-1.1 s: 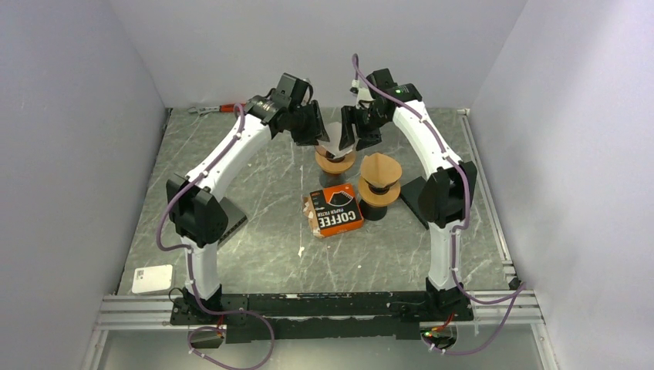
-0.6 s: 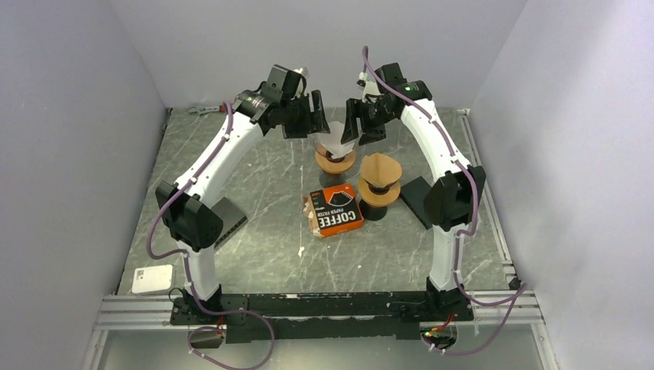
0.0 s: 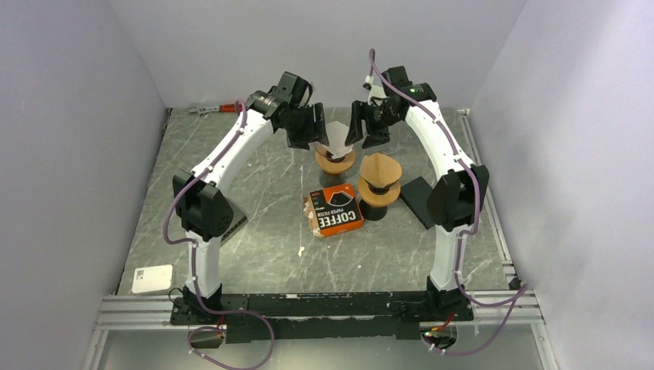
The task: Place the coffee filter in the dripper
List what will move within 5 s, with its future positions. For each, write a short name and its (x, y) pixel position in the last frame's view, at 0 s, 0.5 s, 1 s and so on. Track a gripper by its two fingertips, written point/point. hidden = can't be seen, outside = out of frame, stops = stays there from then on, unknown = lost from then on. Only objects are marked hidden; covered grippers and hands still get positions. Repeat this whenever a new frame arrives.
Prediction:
robot's left gripper: (310, 147)/(328, 144) (313, 154)/(322, 152) (310, 155)/(324, 153) (309, 148)/(328, 144) (301, 120)/(325, 115) (272, 114)/(294, 104) (232, 137)/(256, 126) (214, 170)/(242, 165) (210, 180)/(238, 178) (214, 171)/(239, 172) (199, 166)/(229, 166)
robot's right gripper: (346, 145)/(362, 147) (346, 150)/(362, 152) (346, 150)/(362, 152) (344, 140)/(360, 142) (351, 117)/(369, 120) (377, 99)/(399, 106) (404, 117)/(431, 126) (425, 174)/(454, 182) (423, 191)/(451, 198) (416, 183)/(444, 187) (418, 178)/(446, 182)

